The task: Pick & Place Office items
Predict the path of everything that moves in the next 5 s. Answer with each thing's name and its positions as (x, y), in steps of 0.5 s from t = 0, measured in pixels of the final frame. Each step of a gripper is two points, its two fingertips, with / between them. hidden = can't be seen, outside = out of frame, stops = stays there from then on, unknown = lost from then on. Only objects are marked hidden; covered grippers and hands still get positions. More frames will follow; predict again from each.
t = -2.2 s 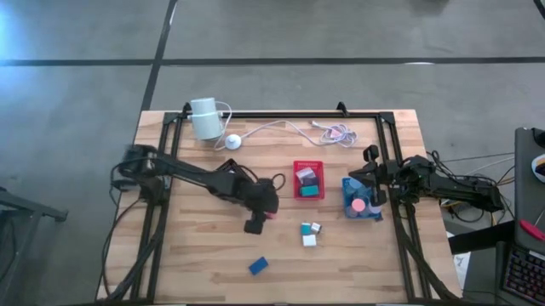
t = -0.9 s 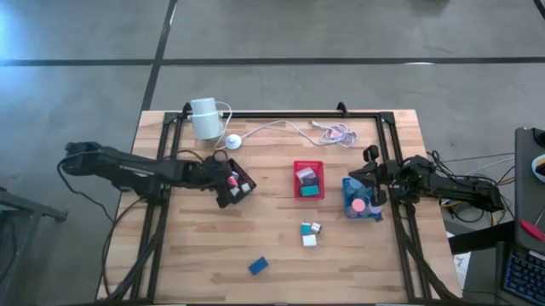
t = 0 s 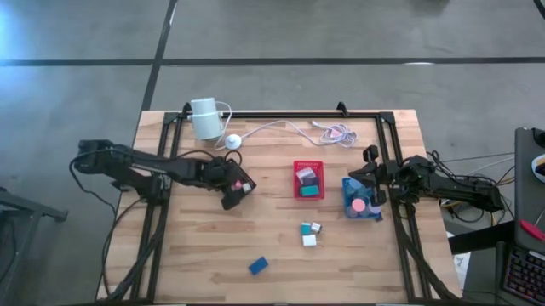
robot's left gripper: (234, 177)/(240, 192) (238, 160)/(240, 174) (233, 162)/(233, 162) (224, 161)/(224, 161) stops
robot's right gripper: (348, 174)/(348, 174) (348, 174)/(348, 174) (348, 174)/(348, 174) (348, 174)/(348, 174) (348, 174)/(348, 174) (348, 174)/(348, 174) (348, 168)/(348, 168) (345, 170)/(345, 170) (348, 165)/(348, 165) (384, 169)/(384, 169) (389, 183)/(389, 183)

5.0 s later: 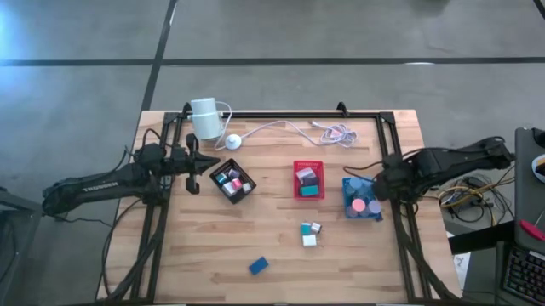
blue basket of cylinders: (361, 198) (361, 198) (361, 198) (361, 198) (361, 198) (361, 198) (359, 194) (357, 186) (354, 179) stops
teal cube: (306, 229) (306, 229) (306, 229) (306, 229) (306, 229) (306, 229) (305, 226) (305, 222) (304, 218) stops
robot's right gripper: (389, 183)/(389, 183) (373, 185)/(373, 185) (357, 212)/(357, 211) (347, 226)/(348, 214) (350, 226)/(350, 214) (354, 224)/(354, 213) (352, 219)/(352, 213) (349, 206)/(349, 206) (346, 197)/(346, 197) (344, 203)/(344, 199) (354, 217)/(354, 208)

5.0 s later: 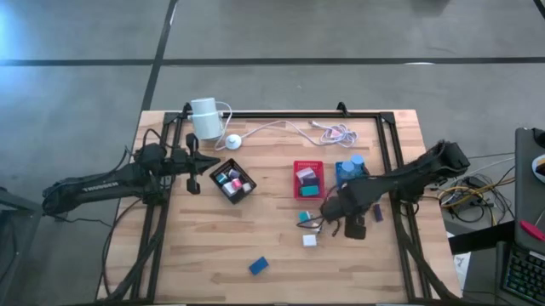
robot's right gripper: (354, 217)/(354, 208) (361, 224)/(368, 216) (372, 224)/(380, 215) (377, 231)/(377, 212) (380, 228)/(379, 208) (377, 226)/(377, 206) (373, 222)/(379, 203) (362, 216)/(373, 199) (362, 226)/(363, 205) (375, 228)/(373, 206) (380, 226)/(376, 204)

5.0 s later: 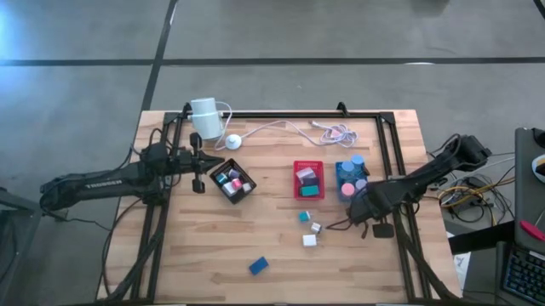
robot's right gripper: (380, 226)/(376, 204) (378, 223)/(375, 202) (379, 226)/(376, 204) (378, 226)/(375, 204) (377, 227)/(376, 205) (376, 228)/(375, 206) (370, 229)/(370, 207) (368, 230)/(384, 215) (368, 222)/(387, 211) (368, 224)/(383, 215) (374, 223)/(380, 218)

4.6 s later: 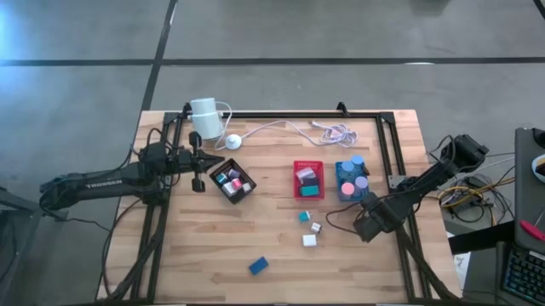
dark purple rectangular block: hidden hidden hidden (324, 207) (332, 196) (339, 185) (346, 174) (328, 162) (313, 153) hidden hidden
robot's right gripper: (369, 223)/(383, 215) (374, 223)/(379, 219) (366, 237)/(368, 235) (328, 216)/(329, 212) (324, 190)/(323, 186) (339, 179)/(339, 176) (340, 178)/(340, 175) (329, 158)/(330, 155) (317, 160)/(318, 158) (315, 175)/(315, 173) (316, 180)/(316, 176)

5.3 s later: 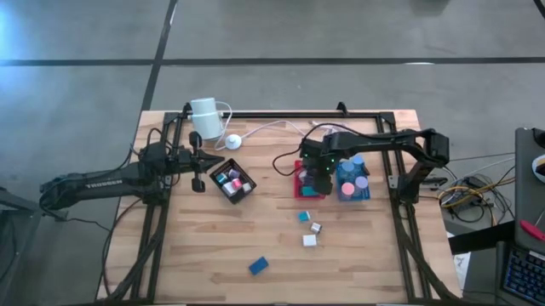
robot's left gripper: (224, 159)/(224, 159) (224, 159)/(224, 159) (224, 159)/(224, 159) (224, 159)/(224, 159) (224, 159)/(224, 159) (225, 159)/(225, 159) (229, 162)/(229, 162) (237, 165)/(237, 165) (277, 190)/(277, 190) (302, 201)/(297, 209) (312, 217)/(297, 232)
robot's right gripper: (318, 182)/(319, 175) (312, 172)/(313, 164) (334, 157)/(334, 155) (342, 161)/(342, 161) (345, 175)/(345, 175) (346, 183)/(346, 183) stops

